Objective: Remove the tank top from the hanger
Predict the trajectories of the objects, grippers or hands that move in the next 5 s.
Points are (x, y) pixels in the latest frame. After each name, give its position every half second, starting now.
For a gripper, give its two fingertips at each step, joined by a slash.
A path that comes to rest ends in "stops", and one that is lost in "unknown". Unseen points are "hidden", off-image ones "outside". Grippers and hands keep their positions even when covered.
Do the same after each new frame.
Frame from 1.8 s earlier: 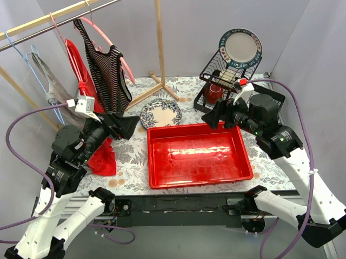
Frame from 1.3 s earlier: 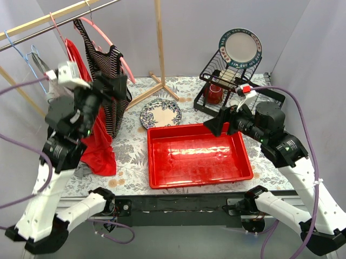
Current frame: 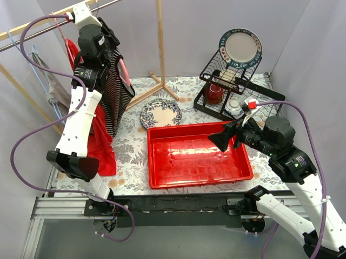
striped tank top: (114, 89) (114, 84) (115, 86) (115, 84) (115, 85) (117, 84) (120, 79) (119, 83) (120, 84) (122, 85) (134, 89)
thick pink plastic hanger: (109, 46) (108, 44) (109, 46) (107, 39) (106, 43) (107, 43) (110, 38) (108, 42) (109, 44) (114, 50) (128, 58)
thin pink wire hanger: (75, 64) (76, 63) (76, 64) (76, 62) (76, 63) (78, 62) (81, 60) (81, 63) (82, 65) (83, 66) (84, 67)
grey tank top: (68, 113) (71, 113) (73, 113) (74, 112) (74, 113) (76, 112) (78, 111) (77, 114) (78, 116) stops
wooden clothes rack: (91, 59) (94, 58) (99, 60) (96, 56) (96, 58) stops
robot's left gripper: (106, 33)/(110, 30) (110, 30)/(112, 29) (113, 34)/(116, 33) (107, 26)/(110, 25) (110, 31)/(112, 30) (110, 33)/(113, 32) (115, 26)/(118, 25) (112, 32)/(114, 31) (113, 35)/(115, 34) (118, 41)/(120, 41) (130, 52)/(132, 52)
robot's right gripper: (208, 135)/(221, 126) (207, 136)/(220, 126) (205, 135)/(219, 126) (204, 134)/(216, 125) (203, 132)/(216, 123) (204, 133)/(217, 123) (206, 133)/(218, 124) (205, 133)/(218, 124) (202, 132)/(214, 123) (200, 131)/(212, 123) (197, 107)/(209, 99)

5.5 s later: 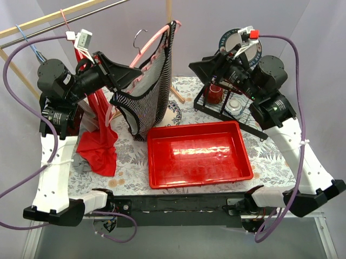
striped tank top: (148, 94) (152, 97) (153, 97) (159, 93) (158, 103) (153, 110) (151, 106) (154, 111) (165, 108) (173, 119) (172, 139)
thick pink plastic hanger: (144, 67) (148, 73) (145, 76) (143, 76) (145, 63) (128, 42) (116, 26) (121, 29) (121, 27) (134, 39) (155, 65)
robot's left gripper: (140, 70)/(141, 70) (142, 78)/(143, 78) (141, 82)/(142, 83) (139, 85)/(140, 86) (135, 83)/(136, 84) (122, 45)/(123, 46) (116, 25)/(117, 26) (125, 33)/(126, 34) (118, 22)/(118, 22) (132, 44)/(132, 44) (152, 75)/(152, 75)
robot's right gripper: (190, 63)/(202, 58) (172, 56)/(186, 53) (178, 43)/(182, 43) (193, 30)/(193, 30) (191, 39)/(191, 39) (183, 71)/(183, 71) (201, 93)/(201, 93) (204, 90)/(204, 90) (226, 62)/(226, 62) (224, 78)/(224, 78) (196, 120)/(207, 111)

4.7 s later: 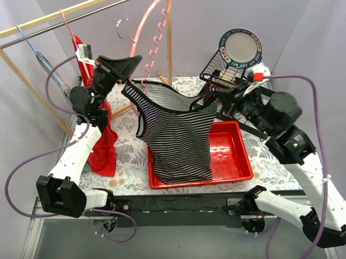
striped tank top: (174, 128) (170, 145) (169, 150) (170, 153) (169, 155) (169, 155) (177, 154) (187, 153) (201, 152) stops
thick pink plastic hanger: (146, 49) (159, 73) (164, 84) (170, 78) (167, 77) (143, 59) (135, 57) (129, 58) (125, 58) (126, 64) (124, 77)
robot's left gripper: (141, 56)/(141, 56) (155, 79)/(155, 79) (158, 90)/(158, 90) (163, 96)/(164, 97) (165, 95)/(165, 96) (151, 71)/(152, 71) (146, 68)/(147, 69) (140, 71)/(141, 71) (138, 69)/(139, 70) (141, 73)/(142, 72) (132, 67)/(133, 66)
robot's right gripper: (216, 91)/(216, 91) (188, 112)/(200, 102) (175, 63)/(185, 66) (170, 54)/(170, 54) (169, 59)/(175, 61) (181, 125)/(191, 118) (165, 148)/(176, 141) (180, 144)/(180, 144) (219, 143)/(219, 143) (191, 152)/(192, 152) (167, 127)/(181, 120)

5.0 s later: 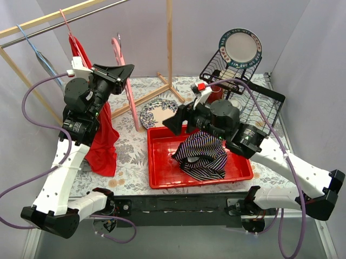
thick pink plastic hanger: (124, 78) (125, 77) (124, 77) (142, 53) (148, 35) (144, 33) (145, 33) (145, 36) (144, 32) (139, 35) (139, 32)
robot's left gripper: (132, 66)/(132, 65) (131, 61)/(131, 60) (130, 63)/(130, 61) (125, 73)/(126, 59) (122, 91)/(131, 88) (119, 95)/(135, 95) (117, 95)/(135, 95) (117, 94)/(135, 94) (117, 93)/(135, 93) (114, 90)/(133, 89) (98, 68)/(122, 62)
robot's right gripper: (163, 122)/(176, 114) (135, 120)/(148, 110) (143, 112)/(143, 112) (151, 95)/(151, 95) (153, 67)/(153, 67) (148, 64)/(148, 64) (149, 62)/(149, 62) (154, 63)/(154, 63) (150, 60)/(150, 60) (149, 73)/(160, 68) (190, 121)/(200, 117)

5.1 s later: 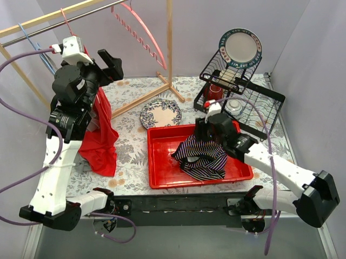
red tank top: (97, 120) (97, 120) (98, 119) (100, 117) (101, 114) (102, 112) (101, 110) (101, 116) (103, 125) (105, 129) (107, 129)
thin pink wire hanger: (86, 67) (86, 67) (87, 66) (94, 61) (97, 59) (97, 58) (96, 56) (95, 64) (96, 82) (97, 98) (98, 96)
robot's left gripper: (96, 65)/(120, 59) (82, 58)/(107, 49) (83, 58)/(94, 54) (91, 51)/(93, 50) (97, 50)/(98, 50) (93, 49)/(95, 49) (92, 43)/(94, 43) (90, 50)/(92, 50) (88, 79)/(89, 79) (93, 95)/(95, 95) (87, 96)/(89, 96)
robot's right gripper: (193, 131)/(203, 128) (203, 148)/(211, 146) (199, 133)/(213, 129) (198, 132)/(212, 127) (190, 118)/(202, 112) (184, 118)/(195, 111) (182, 118)/(193, 110) (174, 110)/(185, 102) (134, 94)/(146, 88) (117, 82)/(127, 79) (133, 68)/(133, 68)

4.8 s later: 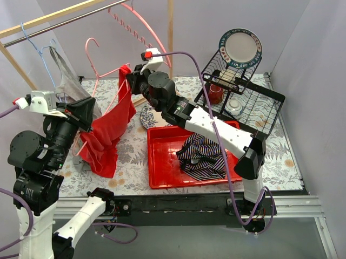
red tank top: (107, 129) (108, 127) (110, 133) (105, 139) (108, 144) (130, 157) (144, 148) (170, 128) (188, 109) (179, 153) (176, 163)
thin pink wire hanger: (101, 100) (92, 89) (88, 80) (73, 62) (65, 55) (69, 55) (79, 63) (95, 75) stops
grey tank top: (79, 111) (79, 111) (80, 111) (81, 113) (83, 115) (86, 118) (87, 119) (99, 126) (105, 130) stops
robot's left gripper: (92, 96)/(94, 97) (81, 94)/(83, 95) (80, 87)/(81, 87) (69, 65)/(71, 65) (59, 60)/(61, 60) (58, 54)/(59, 54) (70, 64)/(72, 63) (88, 73)/(89, 73) (87, 73)/(88, 73) stops
robot's right gripper: (128, 74)/(128, 74) (134, 67)/(134, 67) (128, 94)/(128, 94) (130, 124)/(130, 124) (145, 149)/(145, 149) (169, 139)/(169, 139) (168, 96)/(168, 96) (186, 41)/(186, 41) outside (186, 120)/(186, 120) (177, 161)/(192, 151)

